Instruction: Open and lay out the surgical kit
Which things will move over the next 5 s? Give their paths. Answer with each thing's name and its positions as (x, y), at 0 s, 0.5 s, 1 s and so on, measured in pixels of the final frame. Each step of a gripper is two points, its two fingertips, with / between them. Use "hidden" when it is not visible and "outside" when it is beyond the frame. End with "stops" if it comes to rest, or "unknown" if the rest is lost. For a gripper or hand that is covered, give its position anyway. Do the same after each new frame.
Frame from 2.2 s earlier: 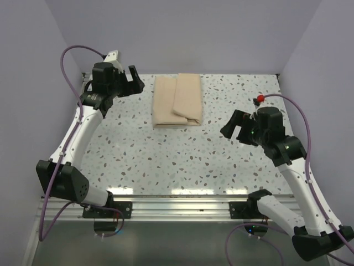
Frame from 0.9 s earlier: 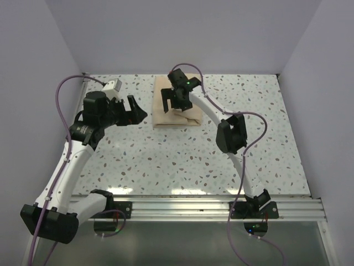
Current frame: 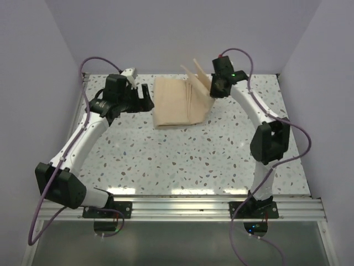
beige cloth wrap: (181, 100) (195, 106) (198, 107) (191, 107) (179, 107) stops
robot's left gripper: (137, 107)/(154, 106) (177, 111)/(193, 116) (179, 125)/(189, 130) (179, 113)/(179, 113) (114, 103)/(133, 98) (118, 131)/(136, 128) (120, 133)/(138, 130) stops
robot's right gripper: (213, 97)/(213, 97) (231, 123)/(250, 126) (240, 115)/(260, 121) (236, 116)/(256, 122) (222, 90)/(240, 96) (218, 87)/(233, 93) (223, 86)/(233, 91) (225, 83)/(234, 88) (223, 83)/(231, 87) (226, 88)/(231, 90) (228, 89)/(228, 89)

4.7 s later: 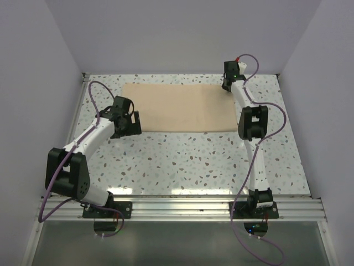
beige cloth wrap: (178, 108) (178, 108) (177, 108) (174, 127) (174, 140) (174, 141) (174, 141) (175, 141) (174, 137) (174, 134) (174, 134)
robot's left gripper: (121, 137)/(138, 133) (119, 125)/(137, 122) (117, 107)/(136, 102) (115, 91)/(135, 84) (116, 92)/(136, 85) (119, 102)/(138, 98) (115, 98)/(130, 93) (125, 98)/(132, 95) (126, 95)/(126, 95) (112, 95)/(126, 87) (133, 116)/(147, 114)
robot's right gripper: (228, 89)/(229, 89) (226, 90)/(226, 90) (209, 99)/(209, 99) (227, 158)/(227, 158) (228, 171)/(249, 175) (215, 128)/(234, 133) (225, 106)/(241, 113) (227, 104)/(238, 109) (229, 99)/(229, 99) (229, 92)/(242, 101) (209, 119)/(214, 121)

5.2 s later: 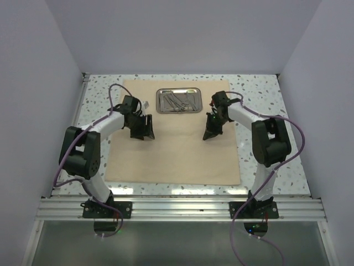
thin steel tweezers: (169, 102) (169, 103) (168, 105) (168, 105) (168, 105) (167, 106) (157, 108) (149, 109) stops
broad steel tweezers: (162, 103) (162, 104) (161, 105) (161, 106) (161, 106) (161, 106) (161, 106) (161, 107) (161, 108) stops
robot's left gripper: (144, 138)/(154, 137) (149, 158)/(154, 157) (152, 174)/(160, 173) (156, 121)/(175, 121) (159, 103)/(172, 101) (161, 103)/(171, 102) (163, 104)/(172, 103) (163, 103)/(168, 103) (165, 102)/(165, 102) (165, 102)/(174, 101) (162, 108)/(170, 108)
robot's right gripper: (204, 138)/(204, 138) (200, 154)/(200, 154) (206, 158)/(209, 159) (198, 128)/(211, 130) (190, 101)/(193, 102) (200, 120)/(202, 120) (202, 121)/(203, 121) (202, 121)/(203, 121) (203, 123)/(204, 123) (200, 125)/(207, 125) (201, 129)/(208, 129)

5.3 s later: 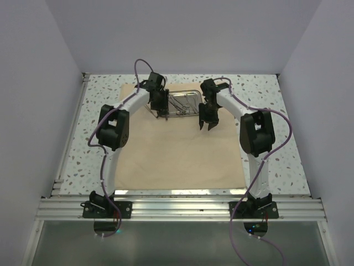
thin steel tweezers: (150, 110) (150, 110) (150, 110) (150, 110) (151, 109) (151, 108) (148, 113) (148, 113) (148, 113) (149, 113) (146, 117)
robot's left gripper: (161, 110)/(168, 110) (161, 104)/(169, 104) (148, 106)/(154, 106) (144, 110)/(150, 110) (147, 110)/(150, 110) (150, 108)/(150, 108) (149, 111)/(149, 111) (149, 121)/(152, 120) (145, 114)/(153, 113) (149, 112)/(149, 112) (147, 111)/(147, 111)
robot's right gripper: (201, 129)/(208, 129) (201, 128)/(208, 129) (202, 129)/(208, 129) (202, 129)/(208, 129) (202, 129)/(208, 130) (202, 131)/(208, 131) (202, 131)/(207, 131) (204, 133)/(209, 133) (206, 135)/(212, 136) (205, 132)/(210, 133) (199, 131)/(216, 133)

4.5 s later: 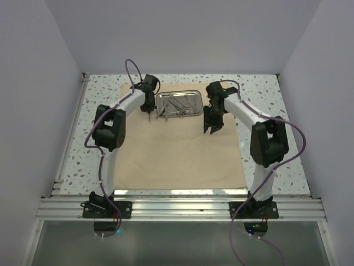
thin steel tweezers: (149, 113) (146, 115) (142, 160) (144, 166) stops
broad steel tweezers: (161, 111) (161, 111) (161, 111) (161, 111) (161, 111) (161, 111) (161, 111) (161, 111) (162, 111) (161, 113) (153, 140)
slim steel handle: (166, 112) (166, 112) (166, 112) (166, 112) (166, 112) (166, 112) (167, 112) (169, 112) (172, 112) (175, 112) (175, 112)
robot's left gripper: (149, 112)/(149, 112) (147, 112)/(147, 112) (143, 162)/(143, 162) (139, 147)/(157, 145) (154, 105)/(161, 105) (160, 101)/(166, 102) (161, 105)/(166, 106) (160, 109)/(165, 110) (162, 110)/(165, 110) (163, 108)/(164, 108) (152, 120)/(153, 120)
robot's right gripper: (205, 132)/(211, 133) (199, 131)/(216, 133) (200, 137)/(218, 139) (202, 140)/(219, 141) (202, 131)/(220, 133) (206, 131)/(224, 134) (209, 130)/(226, 133) (209, 131)/(226, 134) (209, 131)/(226, 134) (209, 131)/(226, 134) (205, 114)/(222, 118)

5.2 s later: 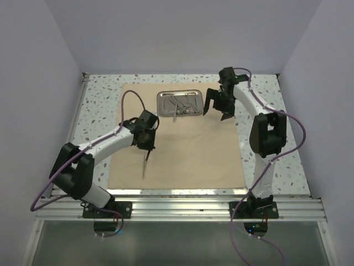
broad steel tweezers: (149, 151) (148, 165) stops
slim steel handle: (175, 112) (175, 112) (175, 112) (175, 112) (174, 113) (166, 116) (157, 126) (150, 148) (145, 162) stops
robot's left gripper: (150, 148)/(151, 148) (143, 155)/(155, 155) (164, 106)/(173, 107) (168, 103)/(176, 104) (172, 105)/(177, 106) (172, 107)/(172, 108) (157, 124)/(157, 124) (144, 149)/(154, 149) (142, 152)/(154, 152) (142, 153)/(153, 154) (142, 154)/(152, 154)
robot's right gripper: (204, 115)/(221, 120) (207, 129)/(224, 134) (209, 131)/(227, 135) (211, 130)/(228, 134) (210, 130)/(228, 134) (209, 129)/(227, 133) (194, 94)/(209, 99) (190, 94)/(204, 98) (187, 92)/(199, 94) (191, 95)/(199, 97) (190, 98)/(196, 99)

